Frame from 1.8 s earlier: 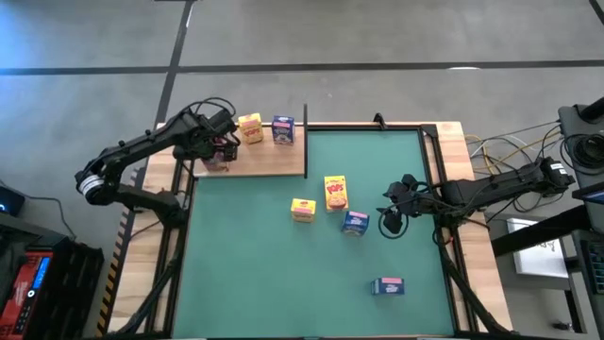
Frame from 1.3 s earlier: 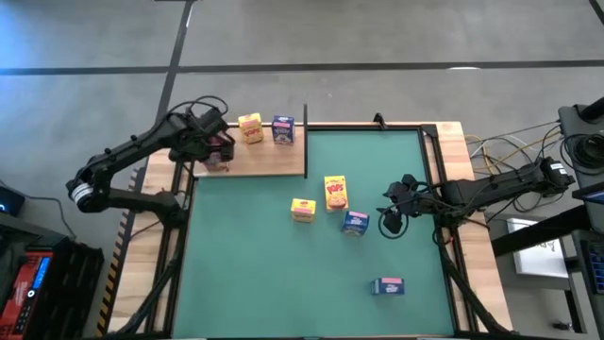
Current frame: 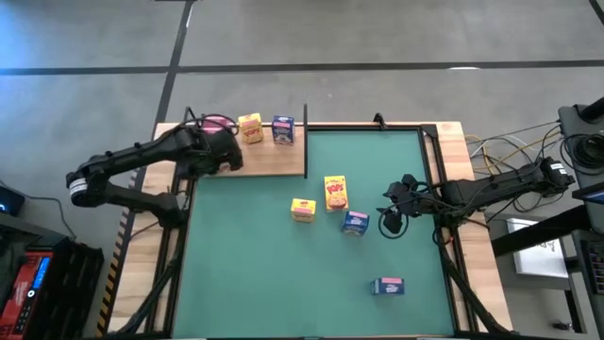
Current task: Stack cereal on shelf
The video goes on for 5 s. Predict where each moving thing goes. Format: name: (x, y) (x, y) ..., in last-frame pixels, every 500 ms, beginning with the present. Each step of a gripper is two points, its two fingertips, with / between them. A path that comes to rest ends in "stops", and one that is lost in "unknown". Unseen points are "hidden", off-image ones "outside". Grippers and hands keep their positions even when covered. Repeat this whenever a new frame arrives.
robot's left gripper: (209, 172)/(233, 167) (207, 165)/(232, 162) (203, 163)/(228, 161) (209, 168)/(233, 165) (206, 166)/(230, 164) (210, 167)/(234, 164) (205, 166)/(229, 163) (204, 168)/(228, 164) (217, 172)/(240, 167) (245, 184)/(267, 182) (272, 185)/(293, 188)

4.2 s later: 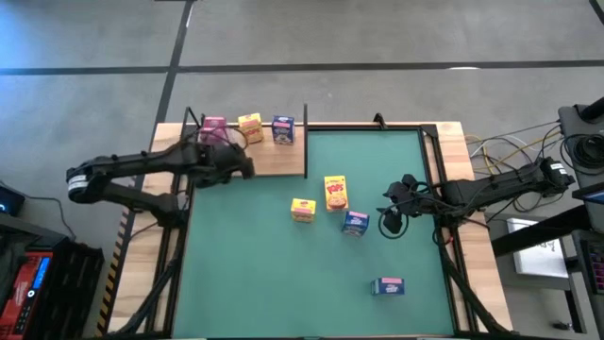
yellow cereal box: (303, 211) (303, 211) (303, 211) (303, 211) (303, 211) (303, 211) (301, 210) (294, 205) (280, 189) (268, 168) (258, 155)
robot's left gripper: (226, 178)/(248, 173) (257, 186)/(278, 185) (279, 185)/(301, 189) (288, 191)/(309, 197) (295, 199)/(316, 207) (294, 200)/(316, 208) (295, 200)/(312, 206) (285, 199)/(303, 203) (274, 187)/(293, 191) (260, 160)/(280, 163) (249, 145)/(268, 147)

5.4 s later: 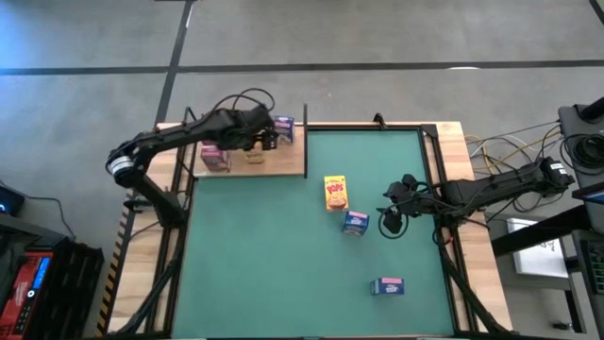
robot's left gripper: (246, 144)/(264, 144) (242, 138)/(260, 138) (243, 138)/(262, 137) (240, 138)/(262, 138) (234, 142)/(257, 141) (233, 142)/(255, 141) (243, 152)/(266, 155) (265, 180)/(288, 193) (268, 182)/(291, 197) (291, 173)/(310, 190) (304, 171)/(315, 190)

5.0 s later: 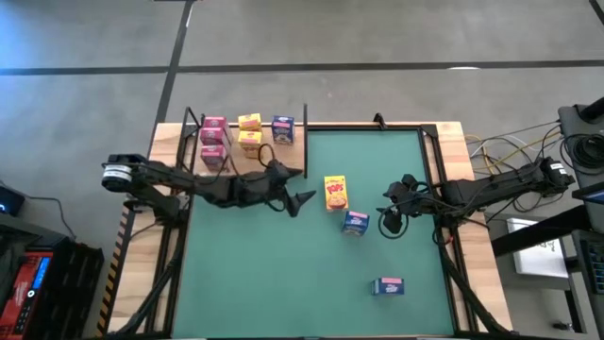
robot's left gripper: (304, 171)/(315, 190) (309, 172)/(316, 195) (309, 177)/(317, 196) (310, 179)/(314, 187) (309, 181)/(313, 188) (315, 197)/(315, 200) (315, 206)/(316, 210) (315, 212)/(316, 216) stops
robot's right gripper: (376, 209)/(382, 196) (376, 209)/(382, 196) (376, 209)/(382, 196) (376, 209)/(382, 196) (376, 209)/(382, 196) (376, 209)/(382, 196) (376, 209)/(382, 196) (376, 209)/(382, 196) (368, 207)/(373, 194) (360, 201)/(365, 189) (359, 208)/(362, 197)

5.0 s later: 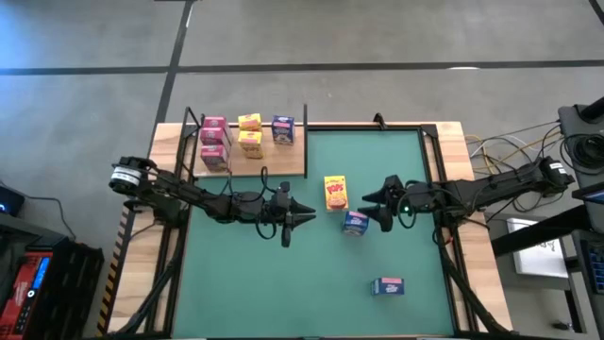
blue cereal box: (356, 224) (356, 224) (356, 224) (356, 224) (355, 224) (349, 223) (322, 214) (301, 181) (291, 158) (287, 145) (286, 142)
robot's left gripper: (315, 212)/(316, 216) (315, 212)/(316, 216) (315, 213)/(315, 217) (315, 214)/(315, 218) (312, 218)/(313, 221) (300, 220)/(301, 224) (278, 215)/(278, 218) (272, 214)/(273, 218) (265, 212)/(266, 215) (261, 211)/(262, 214) (259, 209)/(260, 213)
robot's right gripper: (359, 208)/(362, 197) (358, 213)/(360, 200) (353, 220)/(359, 204) (350, 232)/(357, 214) (349, 234)/(355, 216) (350, 229)/(353, 221) (324, 216)/(326, 207) (309, 176)/(311, 167) (295, 159)/(298, 150) (287, 148)/(289, 139) (285, 148)/(287, 140)

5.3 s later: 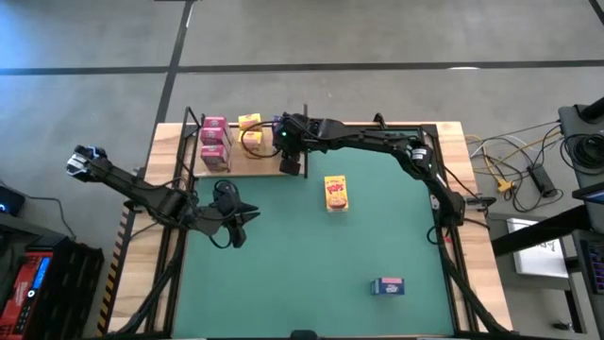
robot's right gripper: (284, 148)/(286, 140) (284, 147)/(287, 135) (284, 147)/(287, 136) (280, 147)/(281, 138) (281, 142)/(283, 133) (281, 142)/(283, 133) (281, 142)/(283, 132) (278, 142)/(281, 130) (279, 138)/(282, 126) (311, 166)/(314, 154) (335, 210)/(336, 195)

